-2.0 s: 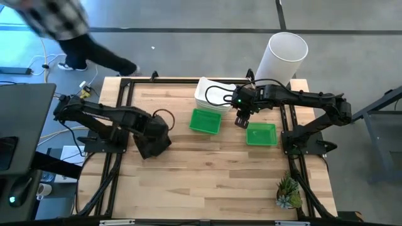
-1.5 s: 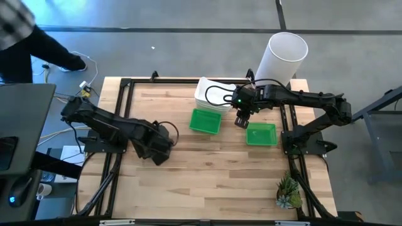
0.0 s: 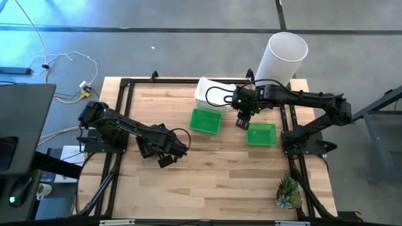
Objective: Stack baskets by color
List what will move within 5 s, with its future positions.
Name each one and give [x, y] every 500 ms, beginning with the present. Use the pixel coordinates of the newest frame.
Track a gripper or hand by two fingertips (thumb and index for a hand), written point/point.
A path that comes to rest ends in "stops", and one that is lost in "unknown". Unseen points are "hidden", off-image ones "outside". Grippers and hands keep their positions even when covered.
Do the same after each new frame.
green plastic basket: [261, 134] [261, 134] [261, 134] [261, 134] [261, 134] [258, 134] [252, 133] [246, 132] [229, 114] [217, 99] [211, 91]
robot's left gripper: [158, 147]/[158, 148] [157, 145]/[159, 150] [166, 145]/[167, 150] [176, 145]/[176, 150] [176, 145]/[176, 150] [174, 146]/[175, 151] [172, 136]/[173, 141] [167, 138]/[169, 143] [165, 136]/[166, 141] [164, 128]/[165, 133] [160, 124]/[162, 128]
robot's right gripper: [238, 116]/[240, 112] [241, 118]/[243, 113] [248, 131]/[249, 127] [257, 142]/[257, 138] [259, 146]/[259, 142] [262, 146]/[262, 144] [257, 145]/[257, 145] [244, 143]/[244, 143] [226, 129]/[226, 129] [215, 113]/[215, 113] [211, 105]/[211, 105]

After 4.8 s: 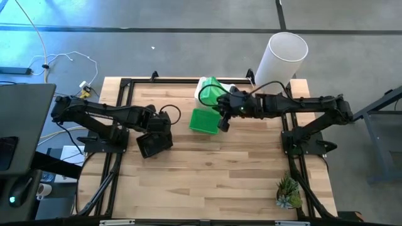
green plastic basket: [214, 93] [208, 89] [205, 105] [206, 112] [207, 116] [207, 118] [208, 119] stops
human hand: outside outside outside outside outside outside outside outside [352, 144]/[347, 153] [343, 97]/[340, 104] [342, 35]/[341, 45]
robot's left gripper: [162, 125]/[163, 129] [159, 124]/[161, 128] [158, 123]/[159, 128] [158, 123]/[159, 128] [158, 123]/[160, 128] [158, 123]/[160, 128] [158, 123]/[160, 128] [156, 128]/[157, 133] [156, 126]/[157, 131] [156, 120]/[156, 125] [155, 118]/[156, 123]
robot's right gripper: [213, 108]/[213, 108] [208, 104]/[208, 104] [205, 118]/[205, 118] [206, 126]/[206, 126] [209, 127]/[209, 127] [212, 128]/[212, 128] [212, 130]/[213, 126] [213, 135]/[214, 129] [223, 120]/[224, 115] [227, 110]/[228, 106] [229, 103]/[231, 98]

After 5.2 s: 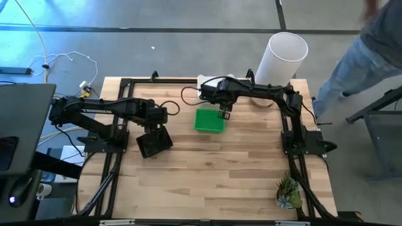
stack of black baskets: [154, 142] [154, 142] [154, 142] [154, 142] [154, 142] [158, 145] [165, 148] [172, 151] [179, 154] stops
robot's left gripper: [155, 121]/[155, 126] [146, 129]/[147, 133] [148, 129]/[149, 134] [148, 128]/[150, 132] [150, 130]/[152, 134] [157, 135]/[158, 137] [170, 139]/[170, 139] [178, 143]/[178, 143] [182, 144]/[182, 144] [182, 141]/[182, 146] [177, 144]/[177, 150]
robot's right gripper: [228, 105]/[230, 100] [227, 107]/[228, 102] [226, 110]/[228, 105] [226, 114]/[227, 109] [226, 114]/[227, 109] [228, 114]/[229, 109] [231, 114]/[232, 109] [232, 114]/[233, 109] [230, 121]/[232, 117] [224, 133]/[226, 128] [213, 143]/[215, 138]

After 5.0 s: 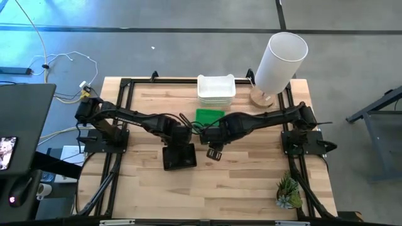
stack of black baskets: [180, 157] [180, 157] [180, 157] [180, 157] [180, 157] [181, 156] [185, 155] [187, 152] [192, 151] [199, 151] [206, 150]
robot's left gripper: [177, 144]/[177, 150] [171, 137]/[170, 143] [161, 125]/[162, 130] [150, 114]/[152, 119] [146, 112]/[148, 118] stops
robot's right gripper: [213, 143]/[215, 138] [212, 134]/[214, 129] [204, 145]/[205, 139] [190, 155]/[191, 150] [185, 155]/[186, 150] [188, 156]/[189, 151] [195, 155]/[196, 150] [196, 155]/[198, 151] [204, 154]/[205, 149] [215, 152]/[216, 147] [220, 153]/[220, 148]

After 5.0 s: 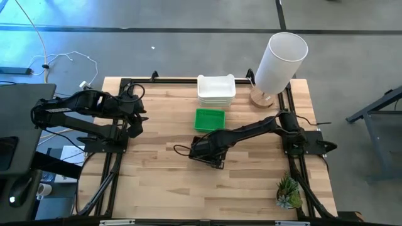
robot's left gripper: [146, 112]/[148, 118] [146, 112]/[148, 118] [146, 112]/[148, 118] [146, 112]/[148, 118] [153, 123]/[154, 128] [160, 134]/[160, 139] [163, 143]/[162, 147] stops
robot's right gripper: [220, 153]/[220, 148] [216, 159]/[217, 154] [217, 162]/[219, 157] [223, 158]/[224, 153] [222, 148]/[224, 143] [234, 130]/[237, 125] [244, 129]/[247, 124] [253, 126]/[256, 122] [248, 128]/[250, 124] [249, 134]/[249, 129] [251, 134]/[252, 129]

